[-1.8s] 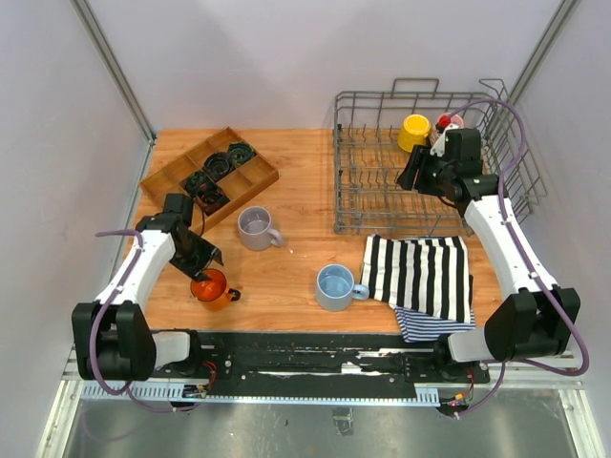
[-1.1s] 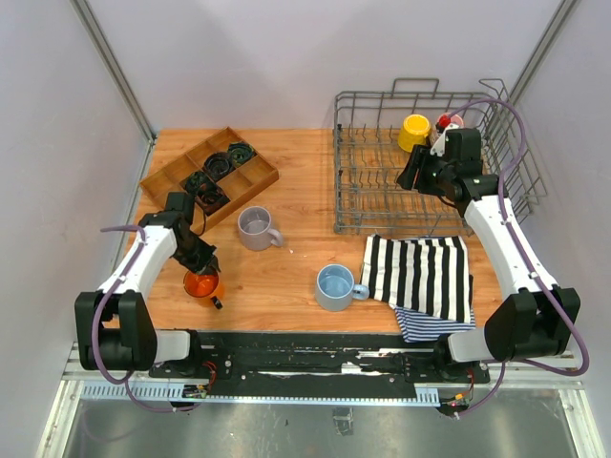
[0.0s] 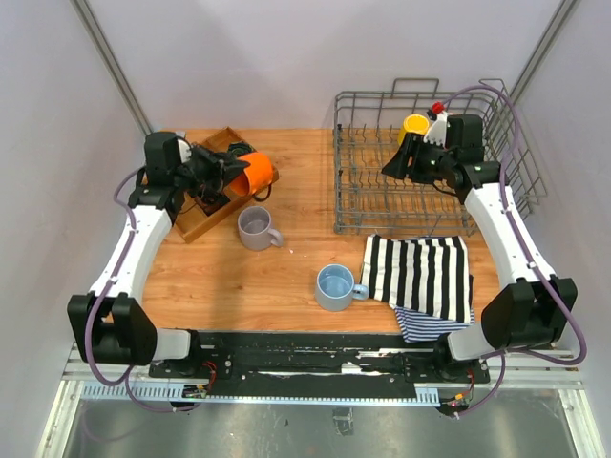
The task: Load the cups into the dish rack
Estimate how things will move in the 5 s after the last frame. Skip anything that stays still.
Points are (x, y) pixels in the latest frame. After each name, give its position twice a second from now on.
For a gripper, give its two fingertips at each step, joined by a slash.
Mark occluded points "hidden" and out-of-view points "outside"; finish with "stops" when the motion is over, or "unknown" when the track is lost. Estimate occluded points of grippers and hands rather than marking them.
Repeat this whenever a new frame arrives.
orange mug: (252, 175) (307, 121) (331, 106) (339, 103) (340, 103) (341, 103) (344, 105) (349, 107) (358, 101) (370, 99) (375, 101)
robot's left gripper: (248, 164)/(248, 163) (298, 113)/(298, 113) (320, 102)/(319, 101) (326, 100)/(325, 100) (327, 101)/(326, 101) (327, 101)/(326, 101) (327, 104)/(327, 104) (330, 124)/(325, 114) (305, 153)/(305, 140) (279, 157)/(285, 146) (266, 161)/(272, 150)
robot's right gripper: (384, 170)/(400, 173) (369, 153)/(378, 158) (364, 142)/(369, 150) (350, 139)/(357, 145) (345, 129)/(351, 133) (341, 125)/(345, 128) (342, 129)/(344, 130) (349, 132)/(351, 133) (356, 122)/(358, 123) (372, 119)/(376, 119) (375, 122)/(379, 122)

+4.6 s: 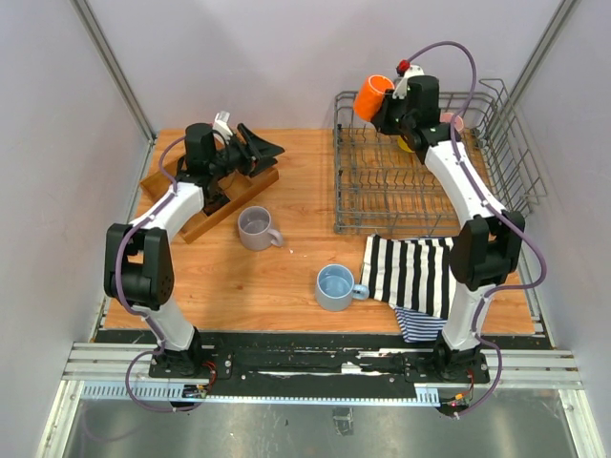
orange mug: (373, 98) (376, 102) (379, 105) (382, 110) (387, 114) (386, 119) (383, 130) stops
robot's left gripper: (276, 160)/(282, 149) (264, 161)/(270, 149) (263, 163)/(268, 151) (262, 164)/(267, 153) (262, 166)/(267, 154) (262, 166)/(267, 154) (262, 166)/(267, 154) (262, 166)/(267, 154) (262, 166)/(267, 154) (262, 165)/(267, 153) (258, 173)/(266, 162)
robot's right gripper: (374, 120)/(378, 120) (376, 124)/(379, 124) (383, 122)/(387, 122) (385, 127)/(389, 127) (390, 132)/(394, 132) (389, 135)/(392, 135) (387, 145)/(390, 145) (388, 151)/(391, 151) (389, 155)/(394, 154) (393, 161)/(399, 161) (400, 153)/(411, 153)

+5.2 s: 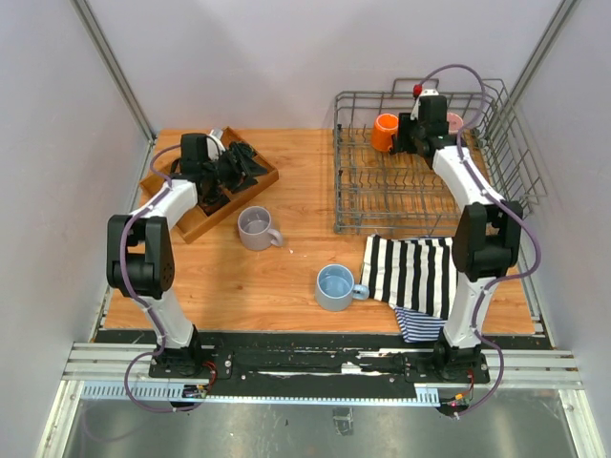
lilac-grey mug: (259, 228) (259, 228) (259, 228) (259, 228) (260, 222) (268, 189) (283, 140) (333, 121) (345, 119) stops
robot's left gripper: (257, 181)/(267, 171) (241, 214)/(254, 204) (234, 231)/(245, 220) (233, 237)/(244, 226) (242, 234)/(246, 231) (244, 226)/(245, 225) (272, 150)/(273, 149) (332, 119)/(332, 118) (338, 122)/(338, 122) stops
robot's right gripper: (400, 144)/(415, 144) (403, 145)/(430, 146) (407, 160)/(436, 163) (410, 166)/(439, 169) (410, 167)/(439, 170) (404, 166)/(432, 168) (374, 161)/(392, 173) (361, 147)/(366, 167) (352, 136)/(354, 157) (343, 138)/(343, 146) (337, 141)/(338, 145)

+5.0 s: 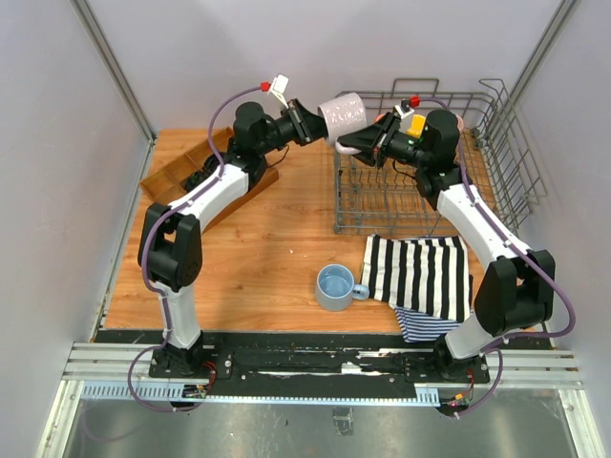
lilac-grey mug: (343, 120) (350, 121) (374, 121) (409, 142) (440, 149) (450, 159) (447, 160) (441, 161) (437, 163) (435, 172) (434, 179)
robot's left gripper: (338, 125)/(339, 125) (338, 128)/(344, 127) (327, 137)/(338, 133) (310, 149)/(321, 144) (303, 156)/(313, 151) (299, 157)/(309, 152) (297, 155)/(307, 150) (295, 157)/(305, 152) (293, 158)/(303, 152) stops
robot's right gripper: (337, 141)/(338, 145) (337, 143)/(337, 148) (363, 138)/(364, 142) (402, 162)/(405, 166) (439, 174)/(444, 176) (448, 179)/(454, 181) (445, 178)/(450, 179) (439, 178)/(445, 179) (436, 180)/(441, 181) (433, 189)/(438, 189) (432, 198)/(437, 198)

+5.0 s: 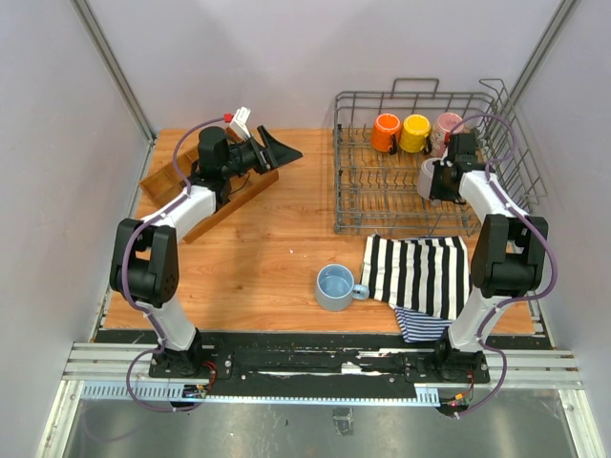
light blue mug: (339, 287) (339, 287) (339, 287) (339, 287) (339, 287) (339, 287) (340, 287) (342, 283) (339, 281) (329, 274) (327, 160)
robot's left gripper: (290, 159)/(301, 153) (289, 166)/(299, 160) (288, 169)/(299, 164) (279, 196)/(293, 190) (279, 235)/(295, 228) (311, 263)/(325, 259) (314, 279)/(322, 278) (321, 278)/(326, 278) (317, 282)/(324, 281) (308, 271)/(311, 271) (306, 154)/(309, 155)
robot's right gripper: (432, 197)/(438, 198) (433, 199)/(440, 200) (438, 208)/(449, 209) (443, 202)/(458, 205) (447, 185)/(472, 192) (447, 188)/(472, 198) (438, 191)/(463, 199) (434, 190)/(460, 198) (432, 191)/(458, 199) (427, 192)/(452, 199) (389, 181)/(407, 193)

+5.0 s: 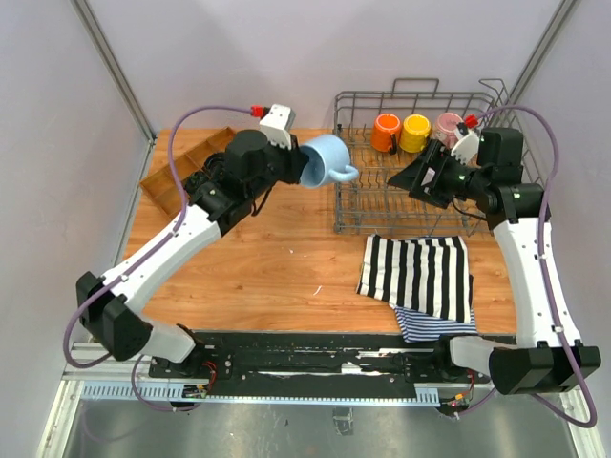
light blue mug: (327, 160) (351, 154) (360, 149) (361, 147) (365, 143) (375, 142) (386, 142) (395, 148) (388, 154) (384, 155) (382, 155)
robot's left gripper: (306, 155)/(309, 156) (337, 143)/(339, 145) (350, 139)/(352, 140) (349, 136)/(351, 138) (343, 126)/(358, 137) (323, 125)/(346, 139) (299, 152)/(321, 156) (300, 157)/(321, 161) (295, 161)/(316, 164) stops
robot's right gripper: (389, 181)/(408, 193) (373, 175)/(376, 198) (367, 160)/(365, 180) (355, 163)/(354, 169) (356, 160)/(355, 166) (367, 160)/(366, 165) (379, 161)/(382, 164) (398, 174)/(403, 174) (390, 177)/(395, 176) (386, 176)/(391, 175) (384, 177)/(389, 176)

